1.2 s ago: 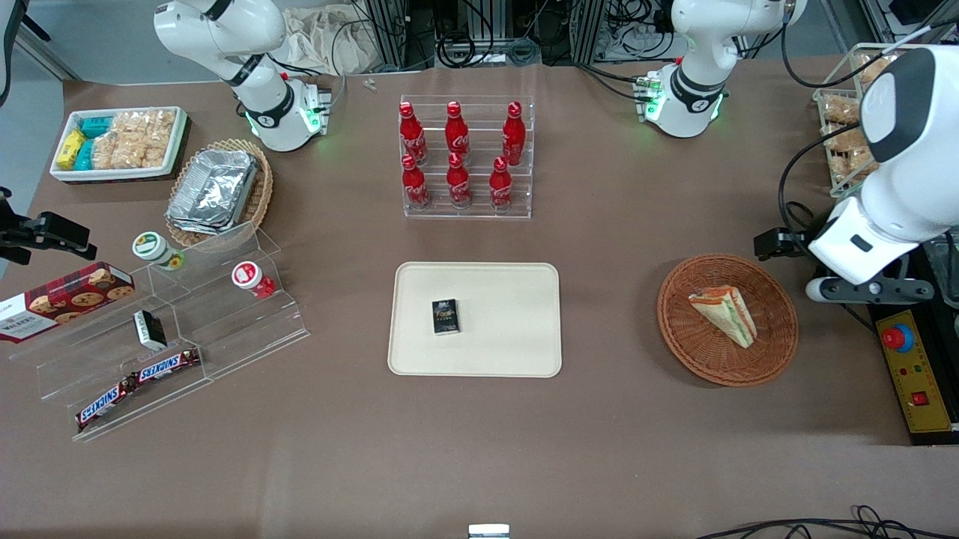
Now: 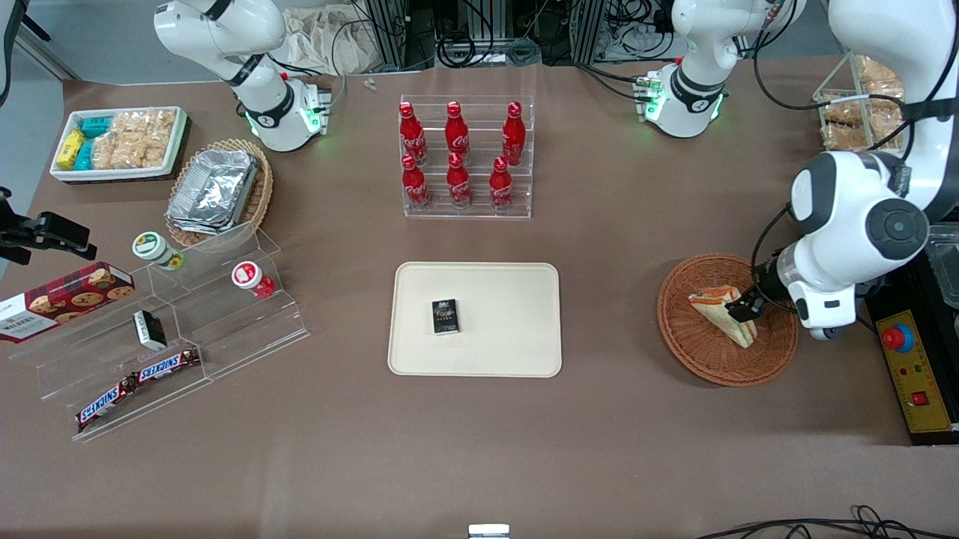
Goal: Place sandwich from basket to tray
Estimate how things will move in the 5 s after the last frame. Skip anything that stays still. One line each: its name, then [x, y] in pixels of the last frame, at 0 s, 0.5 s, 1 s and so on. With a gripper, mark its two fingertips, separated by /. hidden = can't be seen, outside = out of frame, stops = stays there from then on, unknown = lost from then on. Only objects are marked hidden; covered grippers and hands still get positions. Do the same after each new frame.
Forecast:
wrapped triangular sandwich: [725, 313] [725, 313] [725, 313] [722, 314] [696, 310] [648, 301] hidden hidden [532, 310] stops
right gripper: [731, 307]/[743, 319] [725, 318]/[739, 322] [722, 326]/[740, 317] [719, 326]/[737, 314] [693, 318]/[708, 308] [643, 305]/[659, 298] [587, 304]/[604, 299] [524, 311]/[542, 308] [523, 309]/[547, 306] [595, 292]/[644, 285] [692, 269]/[774, 258]

